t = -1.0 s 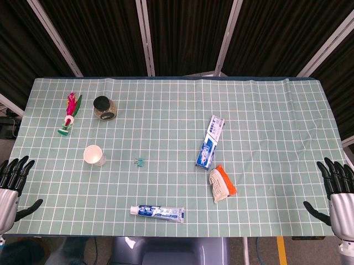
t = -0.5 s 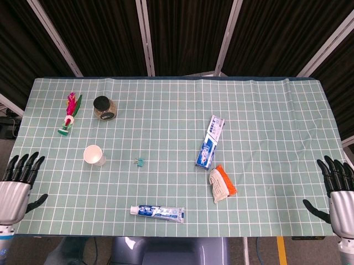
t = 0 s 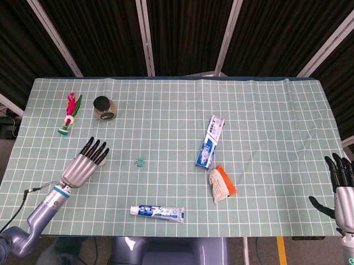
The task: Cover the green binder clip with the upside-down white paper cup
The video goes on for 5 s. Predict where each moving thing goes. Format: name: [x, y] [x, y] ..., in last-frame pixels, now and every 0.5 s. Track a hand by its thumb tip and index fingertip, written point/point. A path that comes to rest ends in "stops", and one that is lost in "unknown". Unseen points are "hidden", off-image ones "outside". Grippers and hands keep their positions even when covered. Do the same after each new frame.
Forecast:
white paper cup: [95, 156] [95, 156] [97, 156] [100, 158] [102, 159] [105, 157] [106, 154] [105, 154] [107, 155] [118, 153] [128, 156]
left robot hand: [101, 162]/[108, 149] [100, 160]/[109, 154] [100, 162]/[107, 152] [96, 166]/[101, 150] [100, 168]/[101, 145] [104, 168]/[109, 136] [112, 163]/[122, 142] [112, 162]/[124, 149] [112, 161]/[119, 146] [118, 158]/[118, 141] [128, 161]/[126, 144]

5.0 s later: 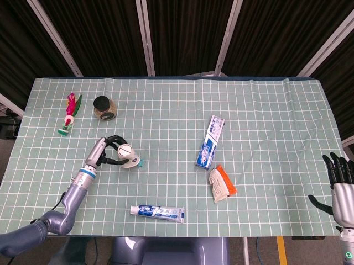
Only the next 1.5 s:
white paper cup: [128, 156] [136, 156] stops
left robot hand: [128, 161]/[126, 144] [134, 163]/[134, 142] [127, 162]/[122, 123] [82, 165]/[77, 128]

